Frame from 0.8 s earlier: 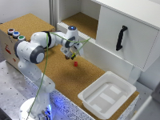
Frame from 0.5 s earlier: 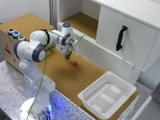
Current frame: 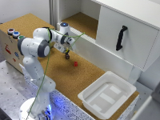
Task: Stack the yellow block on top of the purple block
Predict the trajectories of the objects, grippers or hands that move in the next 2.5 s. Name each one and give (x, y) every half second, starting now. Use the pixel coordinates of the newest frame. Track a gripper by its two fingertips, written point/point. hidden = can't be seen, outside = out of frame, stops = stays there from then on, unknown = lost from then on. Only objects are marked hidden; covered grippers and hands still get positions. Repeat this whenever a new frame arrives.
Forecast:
gripper: (69, 49)/(67, 48) (70, 50)/(67, 49) (70, 51)/(68, 50) (73, 50)/(68, 46) (73, 45)/(67, 41) (71, 43)/(66, 39)

